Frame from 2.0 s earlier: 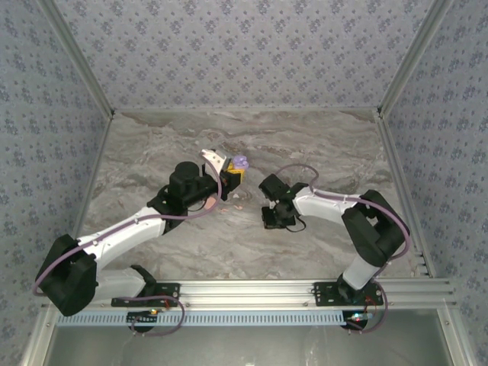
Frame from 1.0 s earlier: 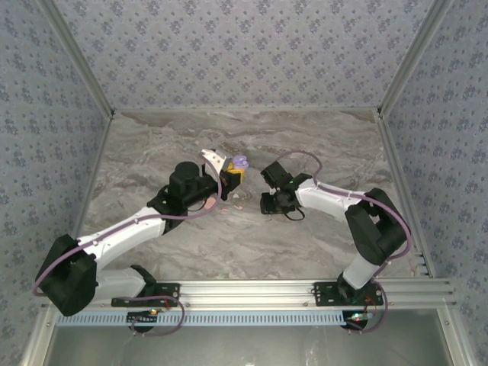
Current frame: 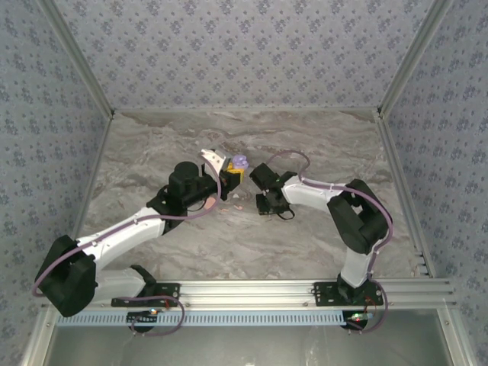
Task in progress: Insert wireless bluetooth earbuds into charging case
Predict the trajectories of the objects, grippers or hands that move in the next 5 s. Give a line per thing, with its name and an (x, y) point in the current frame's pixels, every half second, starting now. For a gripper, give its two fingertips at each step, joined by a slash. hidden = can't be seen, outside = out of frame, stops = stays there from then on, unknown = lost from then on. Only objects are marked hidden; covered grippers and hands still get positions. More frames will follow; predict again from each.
purple earbud charging case: (239, 162) (239, 162) (238, 163) (237, 164) (238, 169) (241, 175) (245, 176) (249, 175) hidden hidden hidden
robot's left gripper: (239, 167)/(242, 169) (239, 167)/(242, 170) (239, 167)/(242, 170) (236, 169)/(240, 172) (237, 178)/(240, 180) (241, 182)/(244, 184) (246, 182)/(249, 184) (251, 178)/(254, 179) stops
robot's right gripper: (262, 206)/(270, 205) (262, 206)/(269, 205) (264, 206)/(268, 205) (267, 202)/(272, 202) (268, 188)/(272, 188) (264, 174)/(268, 174) (254, 160)/(258, 159) (245, 160)/(249, 159) stops

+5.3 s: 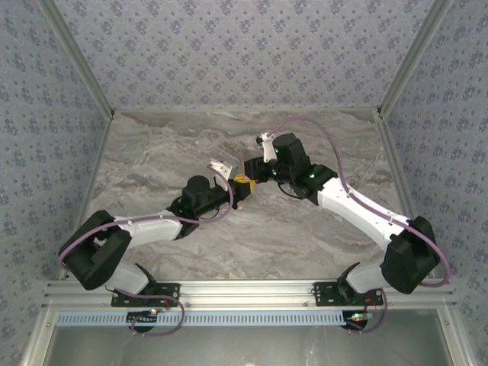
purple earbud charging case: hidden hidden hidden hidden (244, 170) (251, 175) (254, 178) (254, 179) (255, 180) (249, 174) (238, 164)
purple earbud: hidden hidden hidden hidden (246, 169) (254, 175) (257, 179) hidden hidden hidden hidden
robot's left gripper: (251, 178)/(254, 180) (250, 178)/(253, 180) (249, 177)/(252, 179) (248, 178)/(251, 179) (245, 175)/(248, 177) (251, 179)/(253, 182) (253, 183)/(255, 186) (254, 183)/(256, 186) (254, 181)/(255, 184) (249, 177)/(251, 180) (236, 165)/(239, 166)
robot's right gripper: (244, 161)/(248, 160) (244, 162)/(248, 161) (242, 164)/(247, 162) (240, 166)/(250, 162) (267, 156)/(278, 155) (270, 166)/(274, 166) (263, 167)/(266, 166) (257, 168)/(260, 167) (258, 168)/(260, 167) (264, 168)/(268, 166) (272, 170)/(278, 169)

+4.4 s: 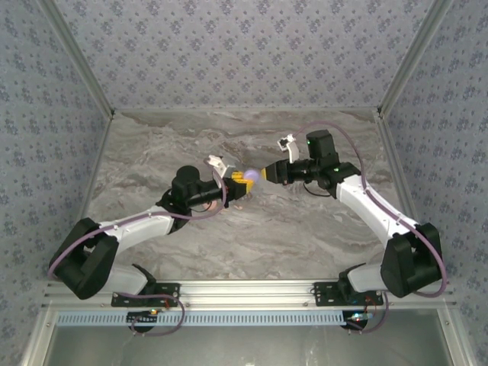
purple earbud charging case: (251, 176) (241, 166) hidden hidden hidden (249, 156) stops
robot's left gripper: (250, 178)/(252, 181) (238, 166)/(241, 167) (237, 159)/(240, 159) (245, 160)/(248, 160) (247, 157)/(251, 156) (240, 156)/(254, 154) (214, 153)/(231, 152) (190, 190)/(211, 189) (195, 202)/(215, 203) (202, 201)/(219, 203) (205, 204)/(218, 204)
robot's right gripper: (262, 169)/(265, 167) (271, 168)/(276, 167) (277, 178)/(283, 177) (282, 185)/(289, 184) (283, 185)/(289, 185) (283, 186)/(290, 185) (287, 189)/(296, 188) stops

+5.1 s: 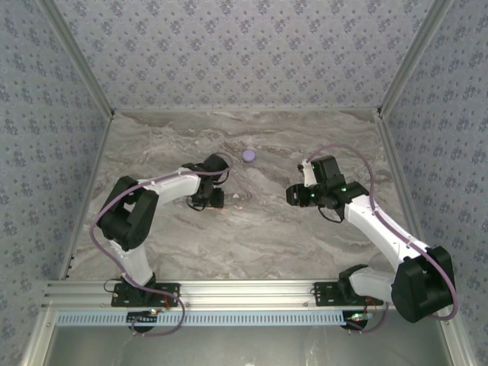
pink earbud charging case: hidden (230, 187) (242, 189) (247, 188) stops
robot's left gripper: (206, 203)/(218, 203) (228, 185)/(239, 187) (241, 187)/(253, 189) (242, 184)/(258, 188) (228, 169)/(238, 169) (234, 177)/(241, 177) (236, 181)/(242, 181) (234, 188)/(240, 188) (231, 192)/(238, 192) (222, 189)/(232, 188) (231, 186)/(240, 183)
robot's right gripper: (288, 191)/(297, 190) (288, 192)/(297, 191) (287, 196)/(296, 196) (279, 198)/(288, 197) (259, 193)/(265, 193) (254, 192)/(257, 192) (251, 186)/(254, 187) (253, 183)/(255, 183) (258, 184)/(262, 184) (255, 182)/(261, 182) (251, 184)/(256, 185)

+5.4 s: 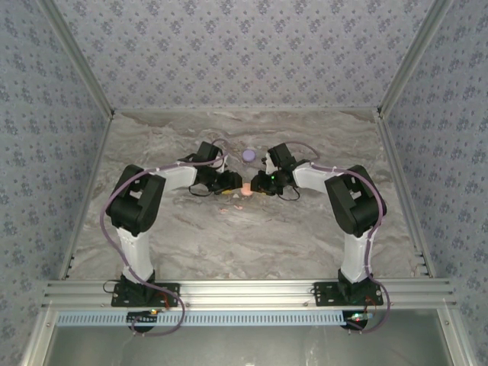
pink earbud charging case: (247, 190) (247, 190) (247, 190) (247, 190) (241, 180) (241, 167) (246, 172) (246, 168) (247, 165) stops
robot's left gripper: (234, 189)/(243, 186) (240, 189)/(247, 187) (244, 189)/(249, 187) (246, 189)/(249, 188) (240, 178)/(242, 177) (239, 164)/(241, 165) (246, 172)/(247, 174) (248, 172)/(249, 174) (247, 171)/(250, 174) (243, 165)/(248, 170) (246, 162)/(250, 166)
robot's right gripper: (251, 186)/(255, 187) (251, 185)/(255, 186) (252, 185)/(255, 186) (253, 186)/(257, 187) (265, 174)/(272, 175) (265, 164)/(271, 163) (254, 165)/(259, 159) (250, 171)/(253, 166) (251, 168)/(252, 167) (253, 157)/(254, 156) (251, 158)/(252, 156)

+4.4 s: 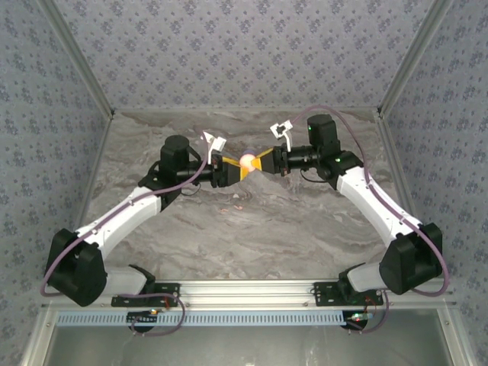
pink earbud charging case: (248, 162) (247, 162) (246, 162) (247, 162) (247, 162) (248, 168) (249, 175) (251, 177) stops
robot's left gripper: (243, 166)/(248, 170) (246, 162)/(250, 166) (247, 162)/(250, 165) (247, 161)/(249, 163) (246, 163)/(248, 165) (247, 168)/(248, 171) (251, 174)/(252, 178) (251, 176)/(252, 180) stops
robot's right gripper: (253, 159)/(254, 157) (251, 158)/(252, 156) (251, 158)/(252, 156) (251, 157)/(253, 155) (253, 159)/(259, 154) (258, 169)/(267, 162) (254, 174)/(263, 165) (254, 173)/(263, 164) (256, 168)/(267, 160) stops

